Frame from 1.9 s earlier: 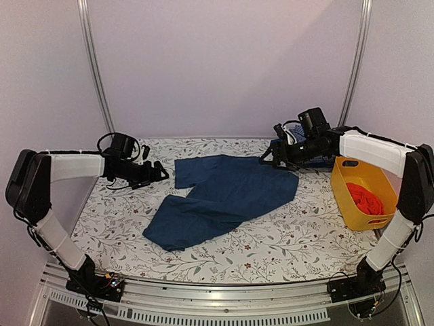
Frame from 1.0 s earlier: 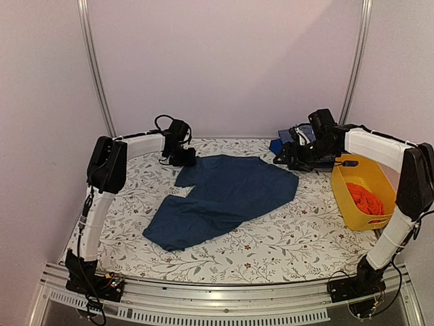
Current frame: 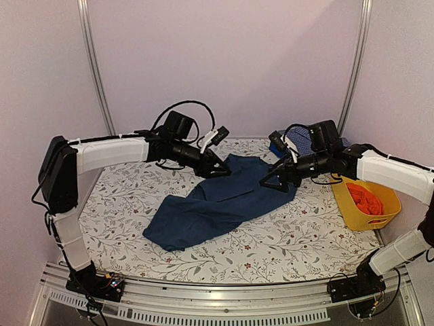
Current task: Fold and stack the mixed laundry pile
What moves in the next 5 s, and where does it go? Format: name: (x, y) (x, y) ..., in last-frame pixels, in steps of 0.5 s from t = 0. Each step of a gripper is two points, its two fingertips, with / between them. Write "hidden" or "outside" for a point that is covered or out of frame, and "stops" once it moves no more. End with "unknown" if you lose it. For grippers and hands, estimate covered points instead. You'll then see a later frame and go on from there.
dark blue T-shirt: (222, 201) (222, 201) (222, 201) (222, 201) (223, 199) (225, 189) (235, 158) (230, 166) (226, 178) (226, 177) (226, 173)
robot's left gripper: (226, 168)/(230, 172) (200, 170)/(208, 172) (181, 182)/(190, 182) (175, 181)/(185, 182) (164, 193)/(177, 194) (177, 195)/(177, 195) (169, 108)/(170, 108) (174, 200)/(185, 211) (179, 197)/(188, 201) (184, 215)/(188, 217) (161, 153)/(161, 153)
robot's right gripper: (260, 183)/(268, 171) (240, 172)/(250, 170) (242, 187)/(253, 187) (241, 188)/(248, 189) (245, 173)/(246, 173) (265, 115)/(265, 115) (282, 60)/(282, 60) (303, 121)/(303, 122) (302, 134)/(302, 135) (302, 130)/(302, 130) (307, 102)/(307, 103)

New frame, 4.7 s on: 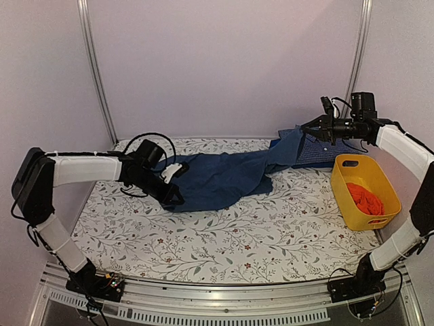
dark blue T-shirt: (226, 177) (226, 169) (225, 161) (223, 143) (214, 100) (211, 131) (206, 171) (209, 178) (209, 185) (209, 192) (208, 197)
robot's left gripper: (182, 202)/(182, 202) (143, 107)/(143, 107) (122, 58)/(122, 58) (132, 72)/(132, 72) (102, 38)/(102, 38) (129, 154)/(129, 154) (131, 179)/(131, 179) (122, 212)/(122, 212) (102, 219)/(121, 206) (126, 199)/(147, 186) (134, 221)/(154, 207)
robot's right gripper: (302, 128)/(302, 128) (322, 63)/(322, 63) (334, 30)/(334, 30) (298, 44)/(298, 44) (312, 23)/(312, 23) (281, 152)/(281, 152) (288, 178)/(288, 179) (292, 232)/(292, 232) (289, 222)/(297, 231) (263, 187)/(273, 191) (260, 208)/(271, 210)

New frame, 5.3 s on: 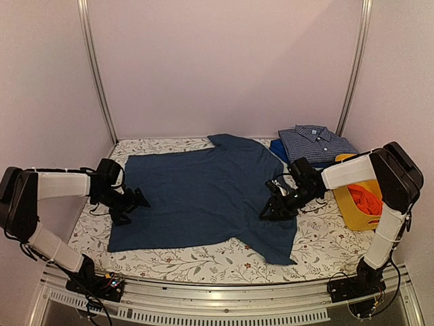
dark blue T-shirt: (207, 200) (203, 214) (203, 217) (203, 217) (203, 217) (205, 213) (207, 208) (210, 203) stops
robot's left gripper: (130, 223)/(149, 208) (120, 235)/(141, 220) (122, 202)/(144, 190) (130, 183)/(148, 172) (127, 187)/(143, 177) (132, 176)/(144, 170) (135, 166)/(143, 163) (136, 159)/(147, 153) (125, 172)/(137, 164) (131, 199)/(144, 191) (126, 201)/(139, 190)
robot's right gripper: (261, 220)/(270, 222) (260, 249)/(270, 251) (259, 191)/(269, 194) (255, 176)/(264, 179) (261, 184)/(270, 187) (257, 170)/(263, 171) (261, 161)/(267, 163) (269, 147)/(274, 149) (259, 162)/(266, 165) (274, 196)/(281, 199) (275, 183)/(283, 186)

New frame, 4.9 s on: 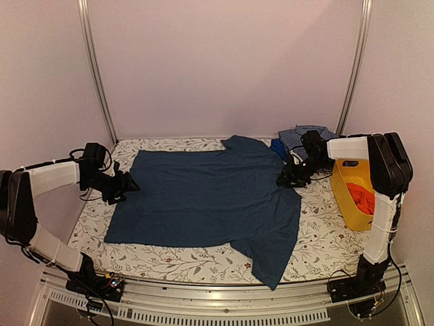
dark blue T-shirt: (211, 200) (211, 200) (211, 200) (211, 200) (211, 200) (211, 200) (211, 200) (210, 200) (210, 197) (211, 187) (210, 184)
robot's left gripper: (127, 199)/(140, 189) (120, 218)/(133, 204) (113, 226)/(128, 212) (110, 227)/(125, 214) (109, 235)/(123, 223) (108, 242)/(118, 233) (105, 244)/(111, 238) (108, 242)/(108, 242) (103, 224)/(103, 224) (107, 207)/(107, 207) (114, 198)/(114, 198)
robot's right gripper: (276, 183)/(284, 186) (279, 241)/(290, 245) (280, 267)/(292, 268) (279, 269)/(288, 270) (277, 273)/(277, 273) (285, 262)/(285, 262) (285, 258)/(286, 258) (284, 257)/(285, 257) (280, 238)/(281, 238) (285, 202)/(286, 203) (284, 185)/(285, 185)

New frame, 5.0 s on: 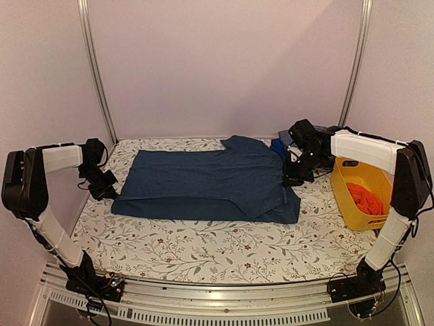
robot's left gripper: (114, 198)/(114, 198) (117, 196)/(117, 196) (118, 196)/(118, 196) (108, 194)/(122, 185) (107, 202)/(120, 192) (111, 205)/(123, 198) (116, 205)/(124, 200) (118, 204)/(120, 203) (117, 204)/(120, 203) (118, 204)/(120, 203) (114, 205)/(114, 205)
robot's right gripper: (284, 185)/(284, 185) (281, 184)/(282, 184) (278, 184)/(279, 184) (280, 179)/(292, 182) (285, 202)/(295, 207) (283, 206)/(293, 211) (283, 208)/(292, 212) (283, 208)/(292, 211) (285, 203)/(294, 206) (286, 210)/(292, 212) (293, 213)/(293, 213)

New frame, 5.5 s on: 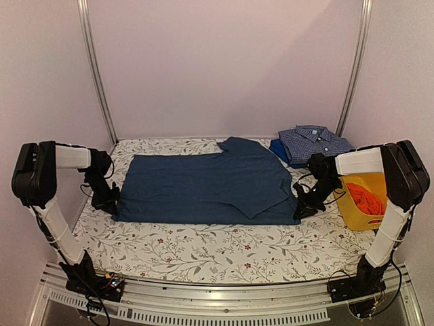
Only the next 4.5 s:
robot's left gripper: (116, 215)/(117, 215) (89, 193)/(113, 189) (169, 170)/(188, 168) (250, 193)/(264, 206) (246, 194)/(259, 209) (251, 201)/(264, 217) (242, 190)/(255, 208) (211, 159)/(229, 167) (190, 166)/(210, 169) (163, 173)/(184, 173)
robot's right gripper: (295, 219)/(295, 219) (291, 208)/(301, 210) (279, 191)/(287, 195) (279, 204)/(285, 208) (283, 218)/(287, 221) (282, 219)/(286, 222) (282, 219)/(286, 222) (281, 219)/(286, 222) (276, 189)/(281, 192) (258, 180)/(262, 183)

